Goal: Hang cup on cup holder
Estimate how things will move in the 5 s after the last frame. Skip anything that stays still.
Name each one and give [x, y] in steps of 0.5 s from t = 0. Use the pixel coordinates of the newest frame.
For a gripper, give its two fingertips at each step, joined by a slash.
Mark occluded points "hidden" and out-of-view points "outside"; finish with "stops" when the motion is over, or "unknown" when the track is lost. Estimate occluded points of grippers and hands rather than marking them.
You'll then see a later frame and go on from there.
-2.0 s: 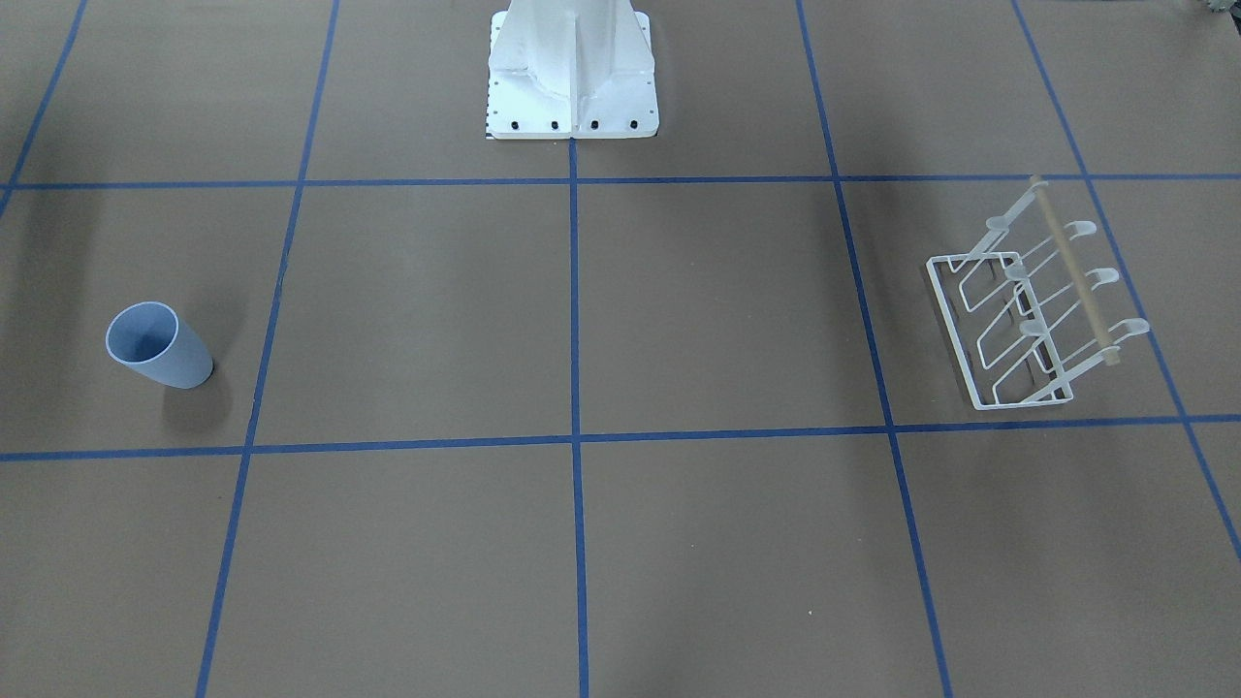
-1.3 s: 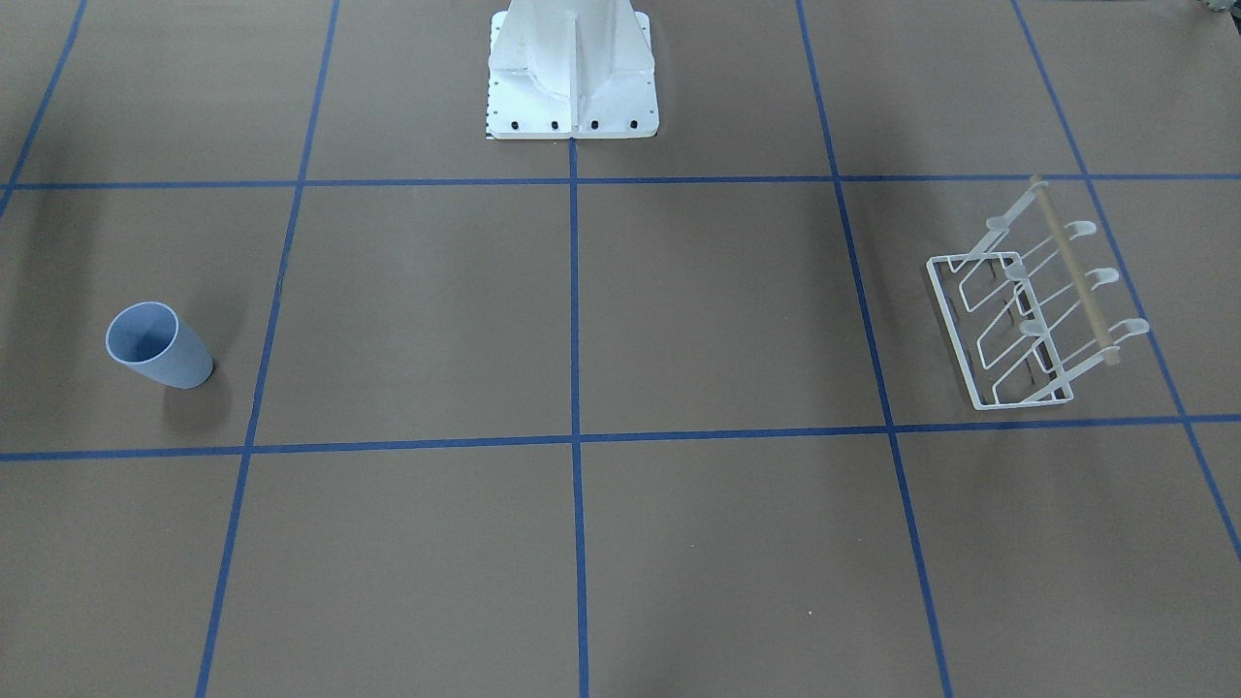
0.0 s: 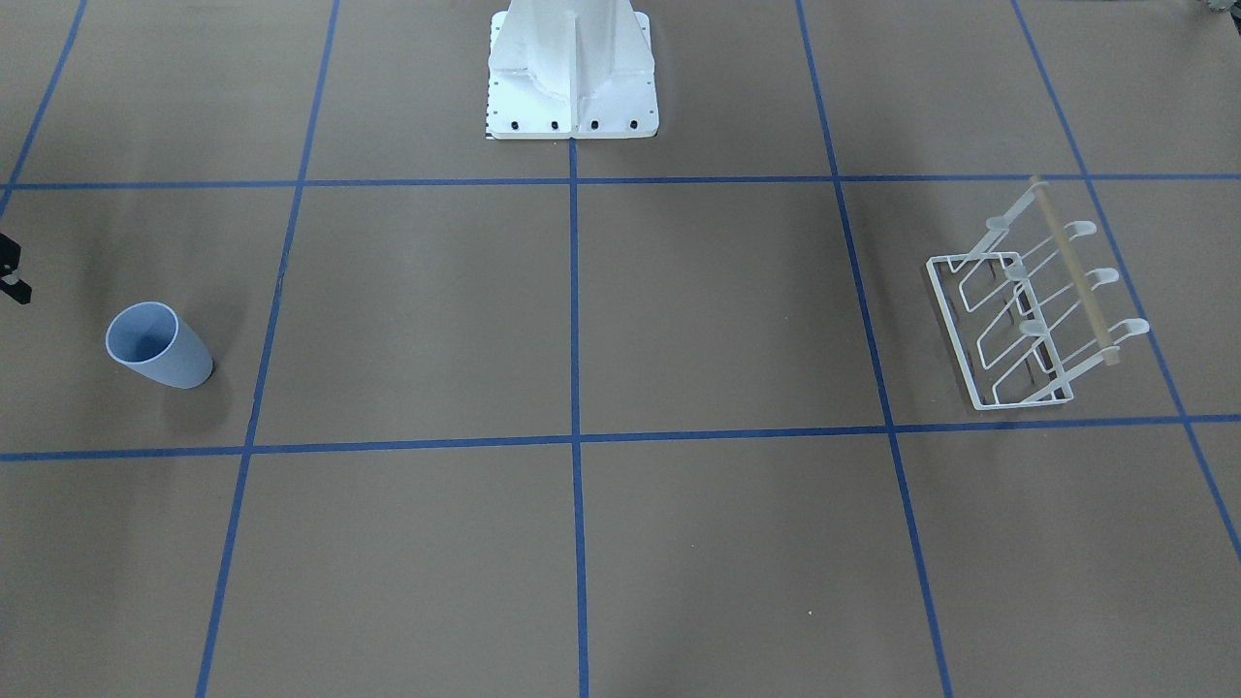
light blue cup: [159, 345] [159, 345] [159, 345] [163, 341] [167, 337] [193, 313] [219, 289] [249, 251] [296, 153] [366, 81] [430, 30]
robot's left gripper: outside outside outside outside outside outside outside [1215, 220]/[1144, 162] [1050, 190]/[994, 123] [877, 138]/[828, 60] [741, 77]/outside
robot's right gripper: [22, 301]/outside [97, 320]/[13, 347] [134, 329]/[58, 356] [132, 342]/[101, 353] [127, 347]/[123, 348] [122, 350]/[119, 351] [170, 332]/[166, 334] [208, 264]/[206, 266] [268, 179]/[266, 183] [352, 114]/[352, 118] [408, 58]/[408, 63]

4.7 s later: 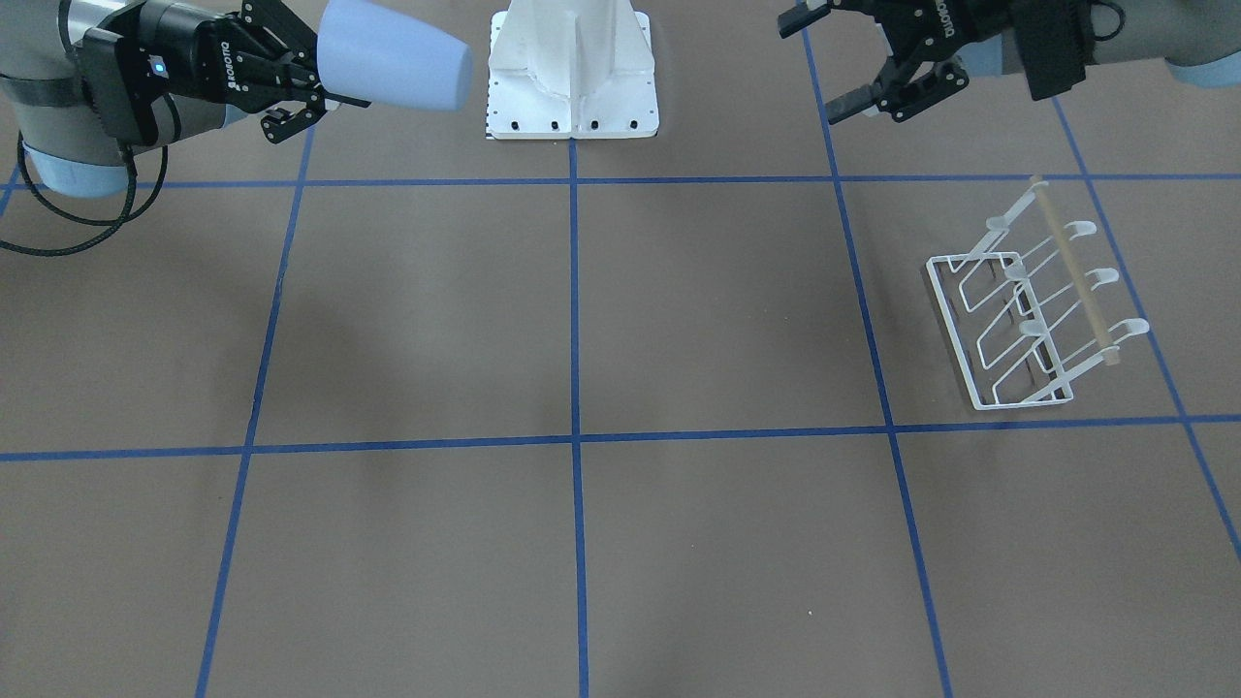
light blue cup: [392, 54] [453, 16] [495, 0] [523, 0] [551, 0] [570, 0] [579, 0] [578, 0] [583, 0] [590, 3] [602, 21]
robot's left gripper: [824, 117]/[777, 37] [690, 52]/outside [634, 18]/outside [625, 13]/outside [621, 11]/outside [617, 11]/outside outside outside outside [615, 3]/outside [630, 39]/outside
robot's right gripper: [373, 93]/[373, 98] [434, 41]/[435, 45] [499, 10]/[499, 15] [515, 5]/[516, 9] [538, 9]/[539, 14] [554, 11]/[555, 15] [563, 10]/[564, 17] outside/[546, 46] outside/[469, 90] [368, 130]/[359, 204] [230, 271]/[191, 315]

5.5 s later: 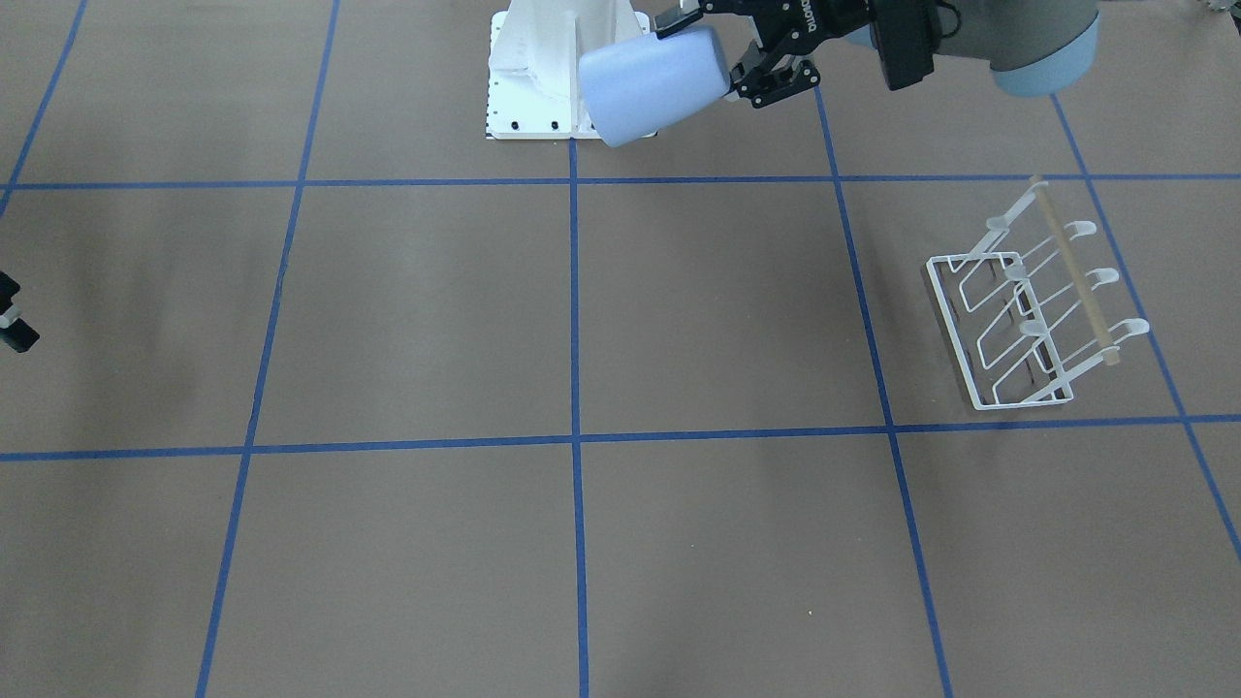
light blue cup: [652, 83] [768, 123] [885, 164] [974, 203] [1049, 241] [1055, 269] [1061, 298] [1071, 321] [1070, 323] [1065, 323] [1045, 328]
robot's left gripper: [684, 99]/[652, 37] [775, 133]/[724, 84] [925, 163]/[862, 130] [1052, 189]/[984, 166] [1095, 232]/[1028, 215] [1102, 261]/[1036, 248] [1105, 287]/[1040, 276] [1118, 311]/[1051, 302] [1117, 313]/[1051, 305] [1113, 310]/[1048, 303] [1089, 309]/[1026, 303]
robot's right gripper: [35, 346]/outside outside outside outside outside stops

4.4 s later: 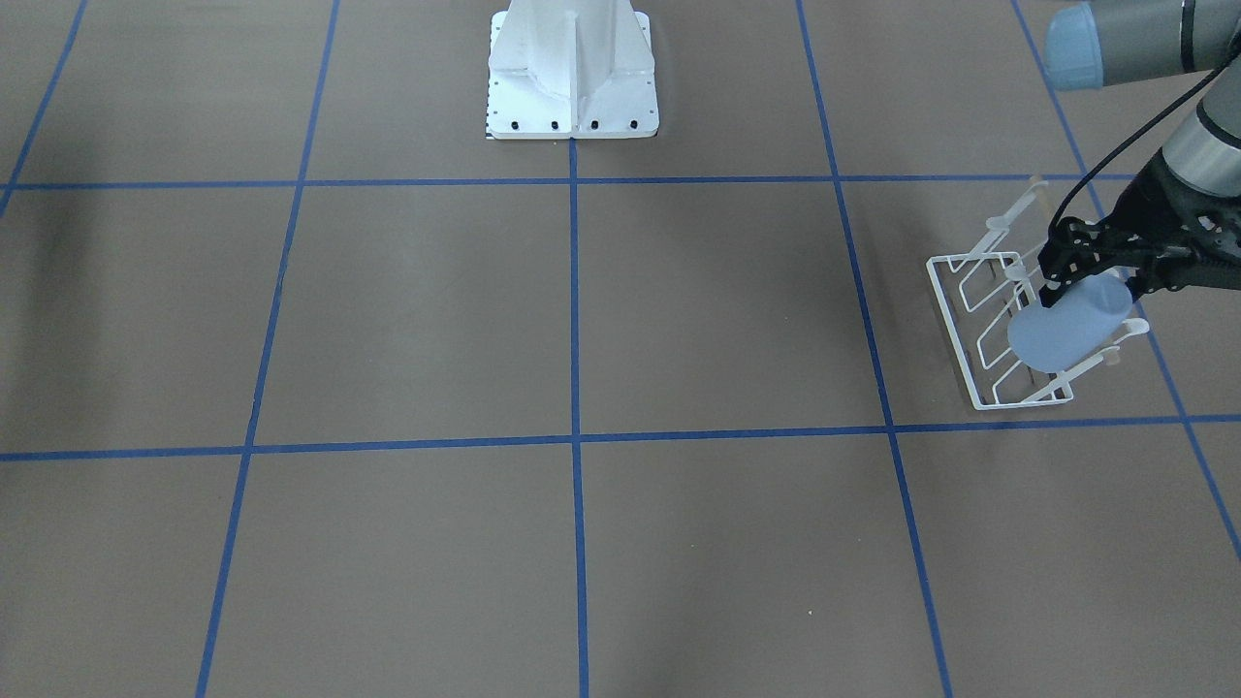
light blue cup: [1068, 322] [1049, 327] [1030, 332] [1026, 347] [1021, 356] [1012, 355] stops
robot's left gripper: [1113, 310]/[1049, 303] [1094, 308]/[1031, 302] [1073, 318]/[1011, 313] [1069, 342]/[1010, 336] [1064, 348]/[1004, 342] [1070, 343]/[991, 332] [1136, 321]/[1044, 308] outside/[1202, 296] outside outside outside

